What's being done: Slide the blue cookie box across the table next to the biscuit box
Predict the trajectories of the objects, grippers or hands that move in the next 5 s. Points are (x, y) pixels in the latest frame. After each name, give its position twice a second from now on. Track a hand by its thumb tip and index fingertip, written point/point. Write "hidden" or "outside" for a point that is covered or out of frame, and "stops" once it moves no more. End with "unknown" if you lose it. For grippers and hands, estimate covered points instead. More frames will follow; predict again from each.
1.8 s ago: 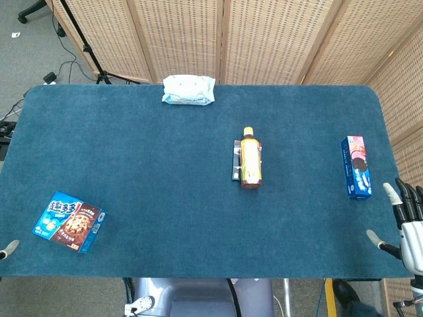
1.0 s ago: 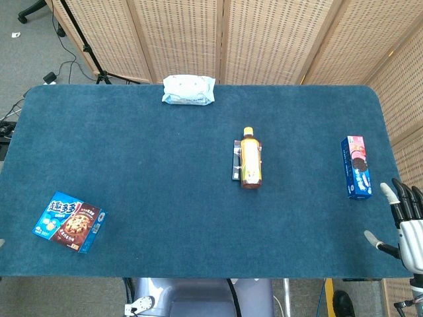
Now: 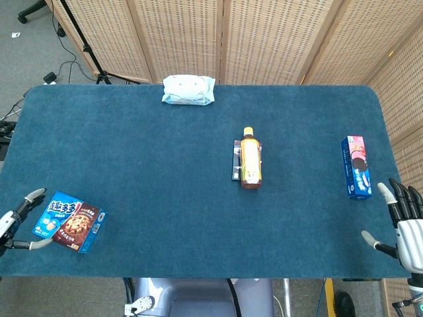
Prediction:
blue cookie box: (69, 222) (69, 222) (69, 222) (80, 223) (108, 224) (133, 226) (141, 230) (141, 230) (141, 230) (141, 230) (145, 230)
left robot hand: (51, 240)/(45, 190) (44, 232)/(31, 189) (53, 225)/(34, 193) (69, 232)/(56, 194) (101, 227)/(88, 189) (131, 224)/(118, 185) (151, 225)/(140, 182) (124, 220)/(114, 168) (108, 234)/(117, 193) (105, 236)/(125, 205) (121, 227)/(141, 201)
right robot hand: (363, 232)/(379, 184) (366, 231)/(383, 183) (365, 231)/(382, 183) (366, 231)/(384, 183) stops

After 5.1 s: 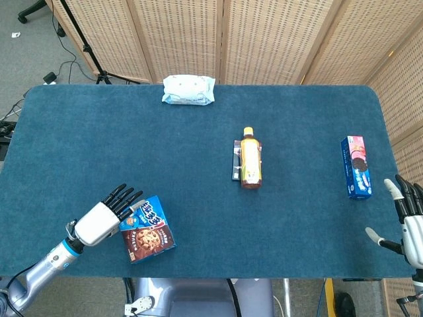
blue cookie box: (147, 229) (164, 228) (187, 225) (209, 227) (227, 230) (230, 232) stops
left robot hand: (124, 227)/(145, 201) (143, 223)/(165, 199) (169, 217)/(193, 195) (192, 215)/(217, 196) (206, 212)/(232, 194) (180, 202)/(207, 182) (98, 206)/(111, 167) (39, 223)/(26, 174) (35, 224)/(20, 174) (36, 224)/(23, 175) (36, 225)/(24, 175)
right robot hand: (367, 228)/(385, 180) (367, 228)/(385, 180) (366, 228)/(383, 180) (364, 228)/(382, 180) (366, 228)/(384, 179) (366, 228)/(383, 179) (350, 228)/(357, 183) (304, 228)/(278, 202) (225, 226)/(219, 213) (187, 230)/(182, 220) (176, 231)/(177, 222)

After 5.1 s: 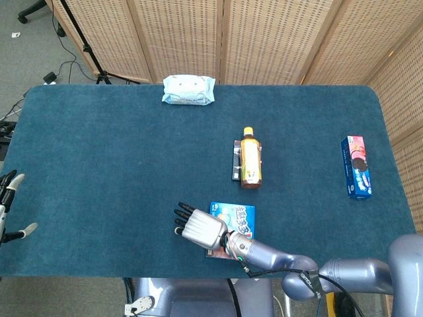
blue cookie box: (231, 232) (231, 232) (257, 222) (276, 215) (291, 209) (308, 201) (311, 200) stops
left robot hand: (36, 225)/(24, 175) (38, 225)/(26, 176) (42, 226)/(31, 176) (45, 226)/(36, 177) (46, 227)/(37, 178) (47, 228)/(39, 179) stops
right robot hand: (176, 230)/(178, 223) (196, 240)/(198, 229) (223, 234)/(224, 224) (244, 226)/(245, 215) (260, 222)/(262, 210) (278, 217)/(280, 204) (278, 215)/(276, 203) (303, 218)/(270, 186) (320, 227)/(295, 191) (321, 231)/(297, 194) (316, 227)/(295, 188)

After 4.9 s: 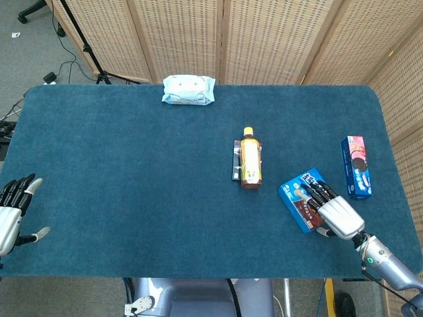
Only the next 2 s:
blue cookie box: (311, 200) (305, 188) (301, 174) (300, 164) (300, 164)
right robot hand: (318, 229)/(295, 192) (308, 216)/(291, 175) (297, 197)/(283, 155) (299, 183)/(284, 139) (305, 182)/(294, 135)

